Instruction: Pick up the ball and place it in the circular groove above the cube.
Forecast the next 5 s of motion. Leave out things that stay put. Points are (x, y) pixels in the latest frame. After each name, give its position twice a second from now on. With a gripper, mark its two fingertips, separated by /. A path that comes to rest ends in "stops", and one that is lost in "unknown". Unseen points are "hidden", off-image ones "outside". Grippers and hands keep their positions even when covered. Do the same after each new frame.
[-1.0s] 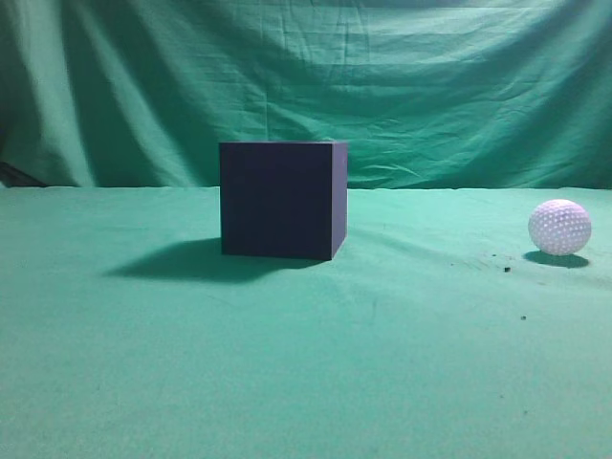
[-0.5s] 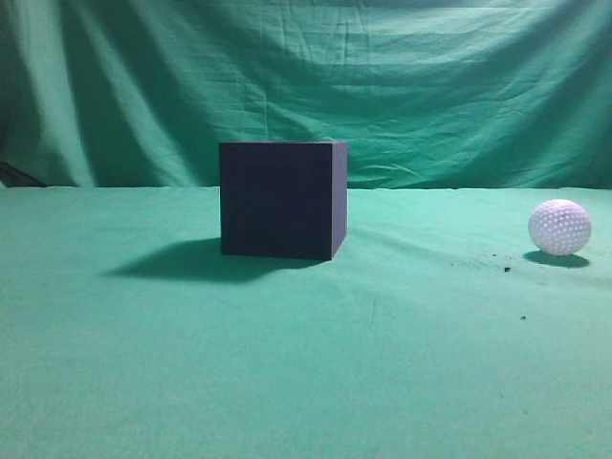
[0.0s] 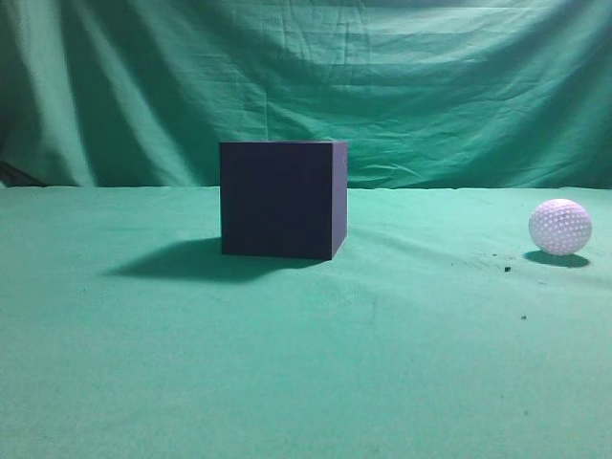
white golf ball: (559, 228) (559, 228) (559, 228) (559, 228) (560, 227) (548, 196) (483, 154) (382, 144) (289, 135) (289, 138) (289, 142)
robot's right gripper: outside outside outside (599, 121)/(602, 121) (536, 221)/(591, 212) (537, 240)/(571, 235) (399, 67)/(432, 70) (258, 112)/(291, 113) (242, 134)/(294, 132) outside outside

